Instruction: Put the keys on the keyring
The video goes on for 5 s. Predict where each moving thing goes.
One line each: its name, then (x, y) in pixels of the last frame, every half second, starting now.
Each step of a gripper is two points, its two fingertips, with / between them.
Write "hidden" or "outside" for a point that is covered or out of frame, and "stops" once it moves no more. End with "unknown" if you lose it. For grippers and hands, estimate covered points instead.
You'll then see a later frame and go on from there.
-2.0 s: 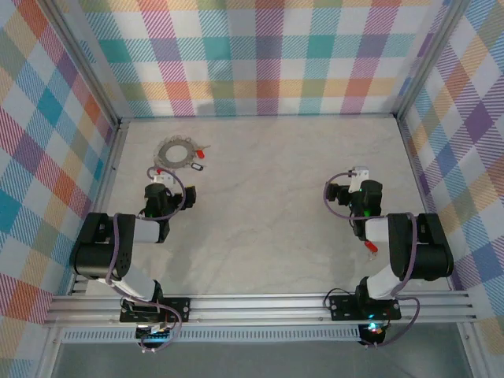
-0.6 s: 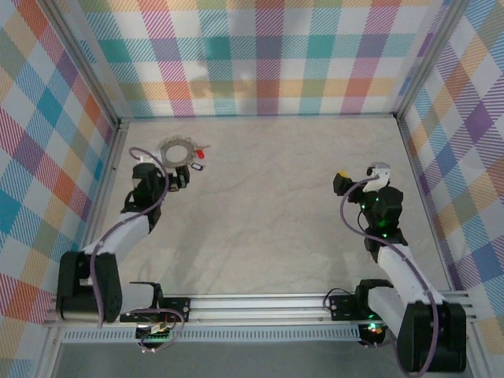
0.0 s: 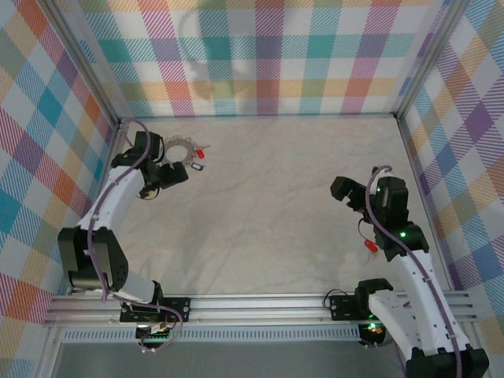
metal keyring disc with tagged keys: (177, 154) (177, 154) (197, 177) (216, 200) (232, 219) (236, 222) (239, 224) (241, 226) (240, 225) (241, 224) (244, 229)
robot's left gripper: (153, 189)/(180, 178) (169, 164)/(193, 153) (185, 163)/(205, 151) (211, 177)/(232, 168) (257, 232)/(284, 229) (196, 197)/(224, 195) (191, 204)/(216, 199) (186, 213)/(211, 207) (189, 221)/(214, 213) (204, 191)/(225, 192) (219, 198)/(232, 213)
robot's right gripper: (337, 181)/(361, 192) (350, 211)/(378, 227) (330, 214)/(350, 235) (323, 198)/(342, 218) (323, 201)/(343, 220) (276, 225)/(291, 231) (253, 240)/(261, 244) (251, 241)/(257, 244) (254, 242)/(255, 243) (250, 229)/(250, 229) (251, 220)/(251, 220)

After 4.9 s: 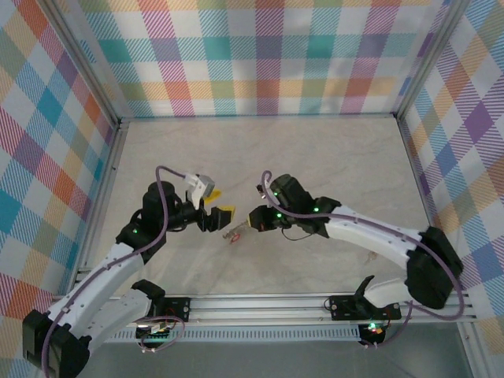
metal keyring disc with tagged keys: (242, 228) (253, 235) (250, 251) (242, 254) (242, 247) (237, 246) (235, 248) (239, 247) (237, 250) stops
robot's left gripper: (221, 193)/(234, 208) (229, 204)/(235, 218) (243, 232)/(243, 239) (243, 228)/(243, 240) (240, 230)/(240, 238) (237, 229)/(237, 237) (237, 229)/(237, 232) (238, 231)/(238, 233) (235, 236)/(235, 237) stops
robot's right gripper: (249, 221)/(249, 221) (260, 226)/(260, 226) (257, 232)/(257, 232) (248, 233)/(248, 233) (242, 232)/(242, 232) (238, 231)/(238, 231) (238, 231)/(238, 231) (239, 232)/(239, 231) (241, 243)/(240, 234) (238, 247)/(238, 236) (236, 243)/(236, 238)

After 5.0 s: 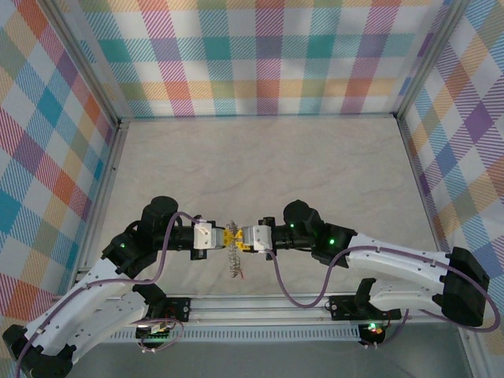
robot's left gripper: (233, 238)/(233, 238) (232, 240)/(232, 240) (234, 233)/(234, 233) (234, 232)/(234, 232) (236, 233)/(236, 233) (236, 233)/(236, 233) (236, 234)/(236, 234) (235, 233)/(235, 233) (235, 232)/(235, 232) (228, 210)/(235, 246) (206, 205)/(226, 222)
robot's right gripper: (236, 243)/(236, 238) (246, 243)/(246, 237) (242, 254)/(241, 242) (242, 252)/(242, 238) (242, 255)/(241, 241) (241, 253)/(240, 239) (240, 248)/(240, 240) (240, 244)/(240, 244) (241, 242)/(241, 242) (241, 241)/(241, 240) (243, 238)/(243, 238)

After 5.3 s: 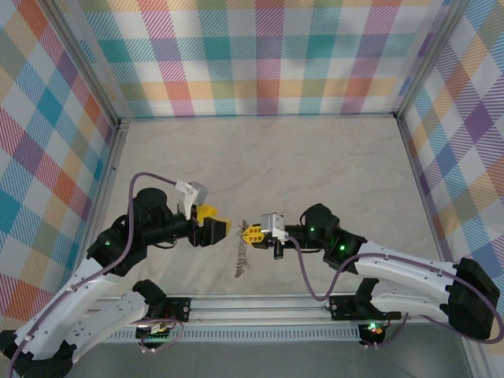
robot's left gripper: (217, 212)/(230, 223) (229, 223)/(232, 235) (239, 236)/(239, 242) (239, 238)/(239, 238) (239, 235)/(239, 235) (242, 233)/(242, 233) (243, 230)/(243, 230) stops
robot's right gripper: (243, 237)/(243, 236) (243, 239)/(243, 238) (240, 240)/(240, 240) (239, 239)/(239, 239) (255, 244)/(255, 233) (254, 251)/(253, 240) (241, 253)/(241, 246) (241, 248)/(242, 240) (240, 243)/(241, 235) (241, 248)/(241, 241) (246, 248)/(246, 241)

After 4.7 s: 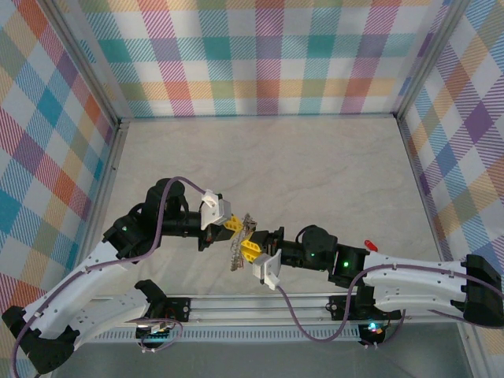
robot's right gripper: (242, 249)/(242, 243) (247, 245)/(246, 239) (249, 246)/(246, 241) (248, 243)/(245, 240) (248, 243)/(244, 238) (248, 244)/(245, 239) (246, 246)/(244, 243) (248, 243)/(245, 239) (250, 244)/(247, 240) stops

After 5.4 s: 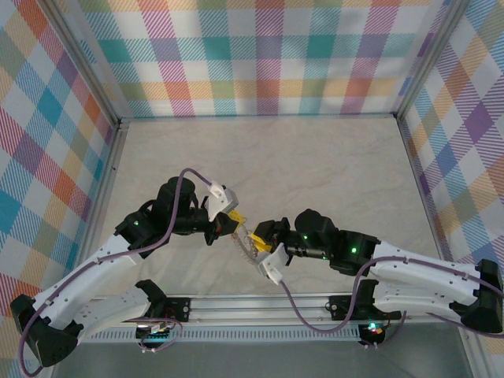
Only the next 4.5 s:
metal keyring disc with tagged keys: (247, 244) (247, 243) (247, 242) (248, 241) (255, 238) (254, 237) (251, 235) (250, 233) (252, 237) (254, 238)
robot's left gripper: (243, 221)/(243, 221) (243, 220)/(243, 221) (243, 220)/(243, 221) (243, 220)/(243, 220) (235, 213)/(239, 223) (238, 222)/(241, 232) (245, 217)/(246, 226) (244, 213)/(246, 222) (247, 214)/(248, 223) (250, 220)/(250, 226)
robot's right gripper: (255, 242)/(251, 234) (250, 239)/(247, 231) (249, 234)/(248, 230) (249, 230)/(249, 229) (254, 227)/(254, 227) (256, 222)/(256, 222) (254, 219)/(254, 219) (253, 217)/(254, 217) (253, 220)/(253, 220) (253, 222)/(253, 221)

